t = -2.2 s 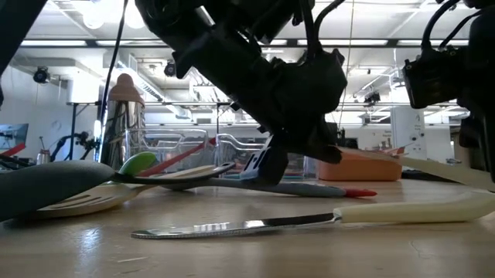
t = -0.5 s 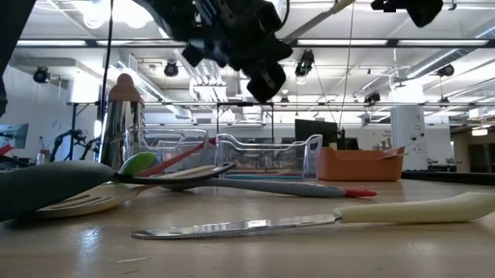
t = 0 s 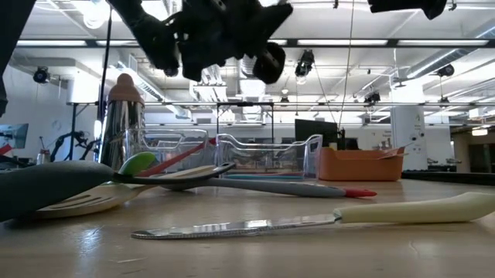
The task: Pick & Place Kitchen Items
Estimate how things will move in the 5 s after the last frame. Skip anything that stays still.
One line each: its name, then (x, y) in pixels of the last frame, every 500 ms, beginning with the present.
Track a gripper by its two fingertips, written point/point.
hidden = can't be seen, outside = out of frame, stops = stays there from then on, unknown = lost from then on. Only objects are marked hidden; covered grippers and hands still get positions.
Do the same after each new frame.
robot's left gripper: (286, 8)/(286, 8) (287, 0)/(287, 0) outside outside outside outside outside outside outside outside (286, 7)/outside
robot's right gripper: (369, 3)/(371, 9) outside outside outside outside outside outside outside outside outside outside

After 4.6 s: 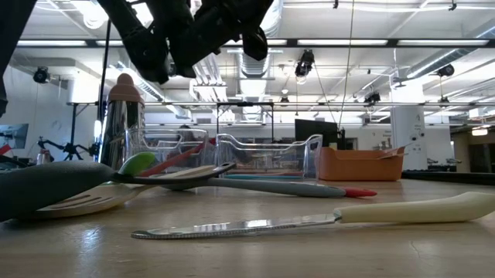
table knife with cream handle: hidden hidden (339, 29) (351, 68) (347, 100) (346, 125) (376, 134) (377, 140) (372, 149) (370, 153) (367, 158)
robot's left gripper: outside (285, 14)/outside (273, 24)/outside (272, 30)/(258, 7) (268, 52)/(257, 31) stops
robot's right gripper: outside outside (333, 21)/(333, 22) (339, 71)/(340, 71) (337, 105)/(337, 105) (342, 128)/(343, 129) (365, 142)/(366, 142) (367, 149)/(368, 149) (359, 158)/(360, 158) (360, 163)/(361, 163) (354, 149)/(356, 149)

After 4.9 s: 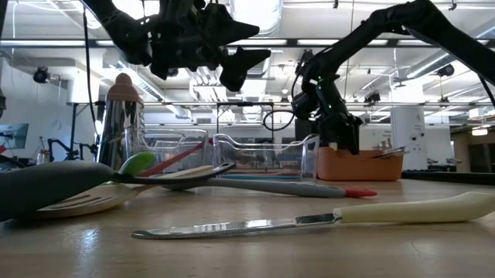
green silicone spatula: (128, 170) (128, 170) (128, 170) (128, 170) (128, 170) (128, 170) (128, 170) (128, 170) (128, 170) (132, 171) (138, 162)
robot's left gripper: (268, 53)/(257, 32) (267, 54)/(256, 32) (262, 49)/(250, 28) (205, 74)/(190, 58) (154, 67)/(133, 49) (133, 103)/(122, 82) (132, 134)/(102, 128) (128, 160)/(94, 159) (131, 179)/(95, 182) (136, 192)/(108, 196) (119, 189)/(113, 190)
robot's right gripper: (356, 153)/(357, 153) (343, 116)/(344, 116) (333, 74)/(333, 74) (321, 40)/(321, 40) (319, 58)/(319, 58) (319, 57)/(319, 58) stops

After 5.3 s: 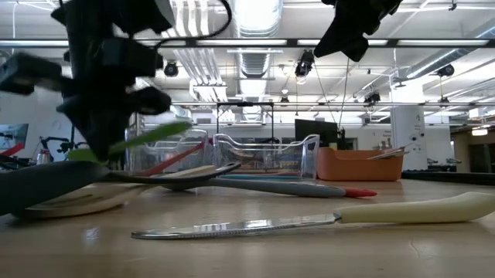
green silicone spatula: (128, 144) (176, 39) (190, 13) (213, 5) (218, 9) (218, 10) (219, 11) (245, 29) (285, 60) (278, 91) (270, 122)
robot's left gripper: (113, 156)/(107, 156) (185, 41)/(184, 40) outside outside (223, 5)/(222, 4) (223, 6)/(222, 5) (222, 6)/(222, 4) (224, 17)/(219, 2) (212, 7)/outside (210, 4)/outside (206, 14)/outside
robot's right gripper: (316, 55)/(316, 55) (311, 50)/(311, 50) (278, 3)/(278, 3) outside outside outside outside (234, 8)/(234, 8) (276, 55)/(276, 55) (267, 90)/(267, 90) (259, 123)/(259, 123)

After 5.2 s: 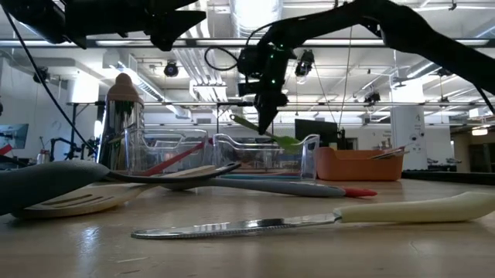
green silicone spatula: (268, 134) (268, 147) (269, 159) (270, 166) (270, 170) (270, 175) stops
robot's left gripper: (206, 13)/outside (205, 13)/outside (205, 13)/outside (205, 13)/outside (205, 14)/outside (206, 15)/outside (196, 21)/(189, 2) (186, 28)/(177, 6) (179, 62)/(171, 43) (172, 103)/(157, 89) (187, 114)/(183, 92)
robot's right gripper: (261, 133)/(261, 133) (260, 146)/(260, 146) (262, 160)/(262, 160) (264, 170)/(264, 170) (262, 168)/(263, 167) (256, 131)/(257, 131) (249, 101)/(247, 103) (234, 103)/(229, 106) (338, 118)/(334, 118) (370, 90)/(371, 91) (377, 89)/(378, 91)

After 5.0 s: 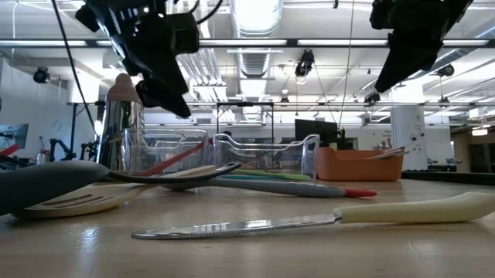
large dark gray serving spoon: (100, 181) (100, 181) (100, 181) (100, 181) (100, 181) (104, 188) (107, 191) (111, 196) (113, 197) (112, 195) (107, 187)
slotted wooden spoon: (114, 194) (114, 194) (114, 194) (114, 194) (114, 194) (124, 195) (129, 194) (140, 194) (144, 192) (139, 191) (129, 189)
robot's left gripper: (187, 114)/(183, 92) (171, 145)/(167, 128) (123, 146)/(129, 116) (109, 164)/(113, 136) (104, 187)/(107, 161) (111, 191)/(115, 159) (124, 187)/(131, 153) (155, 186)/(181, 158) (140, 223)/(171, 206) (136, 199)/(161, 184) (126, 203)/(143, 201)
robot's right gripper: (377, 89)/(378, 91) (377, 93)/(378, 95) (375, 93)/(376, 94) (375, 93)/(376, 94) (375, 92)/(375, 94) (375, 93)/(375, 94) (374, 93)/(375, 95) (376, 97)/(376, 98) stops

